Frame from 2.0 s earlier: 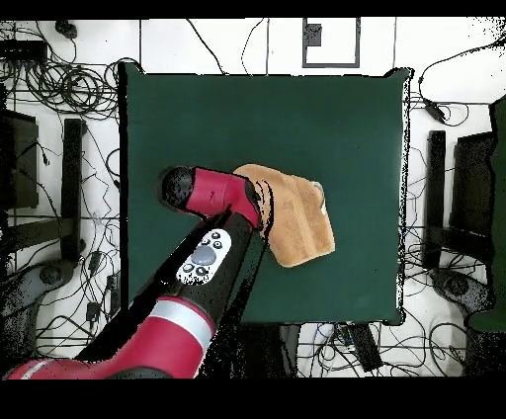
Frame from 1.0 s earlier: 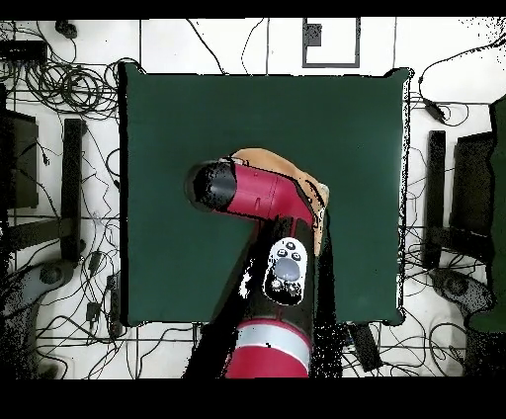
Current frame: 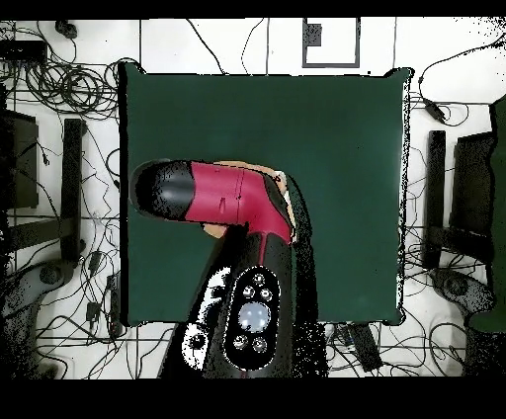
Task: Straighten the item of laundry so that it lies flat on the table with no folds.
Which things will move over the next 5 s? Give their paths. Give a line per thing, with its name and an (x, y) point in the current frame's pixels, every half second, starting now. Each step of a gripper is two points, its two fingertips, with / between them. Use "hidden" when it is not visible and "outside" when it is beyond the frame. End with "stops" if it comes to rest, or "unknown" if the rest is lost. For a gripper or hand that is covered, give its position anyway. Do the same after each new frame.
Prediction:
gripper: (210, 188)/(210, 188) (213, 179)/(213, 179) (215, 186)/(215, 186) (217, 188)/(217, 204) (215, 185)/(215, 200) (212, 183)/(211, 199) (214, 167)/(213, 185) (213, 150)/(213, 169) (236, 159)/(236, 177) (262, 164)/(263, 181) (269, 167)/(270, 184)

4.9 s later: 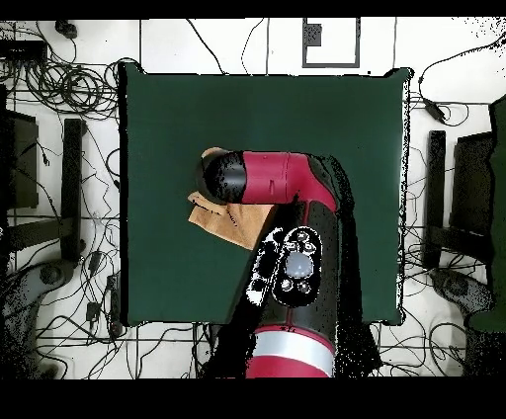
gripper: (269, 167)/(270, 184) (264, 175)/(266, 191) (262, 190)/(264, 204) (263, 189)/(265, 204) (265, 202)/(266, 216) (276, 225)/(279, 240) (281, 227)/(284, 241) (281, 227)/(285, 241) (282, 227)/(284, 233) (286, 227)/(286, 227) (286, 227)/(286, 227)

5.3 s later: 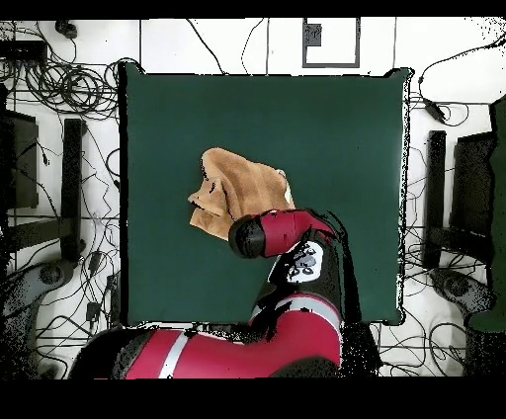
gripper: (286, 227)/(286, 227) (290, 227)/(290, 227) (292, 227)/(292, 227) (292, 229)/(292, 229) (299, 251)/(299, 251) (302, 269)/(302, 269) (299, 269)/(299, 269) (302, 270)/(308, 284) (302, 265)/(306, 279) (295, 247)/(300, 261) (301, 228)/(304, 242)

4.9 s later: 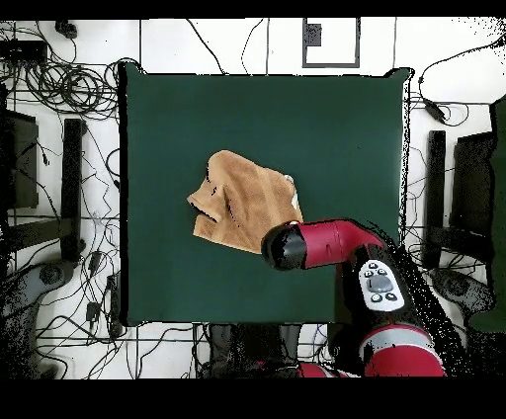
gripper: (300, 229)/(304, 243) (305, 215)/(308, 229) (297, 211)/(301, 225) (297, 210)/(301, 224) (297, 210)/(301, 224) (298, 209)/(302, 223) (299, 209)/(303, 222) (299, 209)/(303, 223) (304, 210)/(308, 224) (308, 204)/(312, 219) (302, 194)/(306, 209)

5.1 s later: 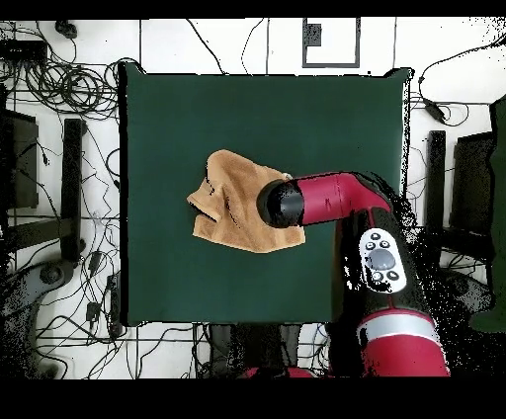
gripper: (302, 194)/(306, 209) (292, 184)/(296, 198) (288, 181)/(292, 195) (287, 180)/(291, 194) (287, 180)/(291, 194) (288, 181)/(292, 194) (287, 182)/(292, 196) (288, 183)/(292, 197) (287, 183)/(292, 197) (287, 183)/(292, 197) (290, 189)/(290, 189)

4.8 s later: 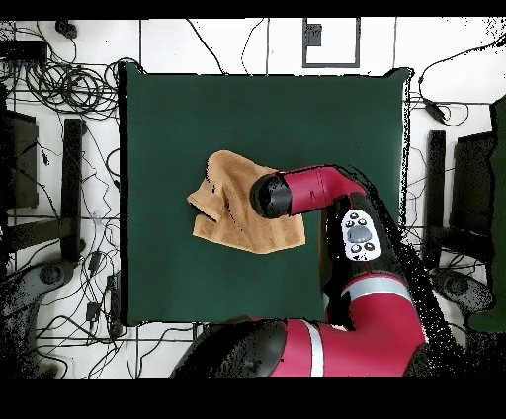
tan towel: (247, 207) (248, 206) (249, 206) (253, 204) (259, 206) (261, 209) stops
gripper: (288, 183)/(292, 196) (290, 189)/(290, 189) (293, 192)/(293, 192) (307, 203)/(307, 203) (324, 224)/(324, 224) (318, 227)/(318, 227) (317, 224)/(321, 230) (317, 222)/(325, 234) (318, 219)/(325, 231) (323, 202)/(329, 216) (320, 200)/(325, 214)

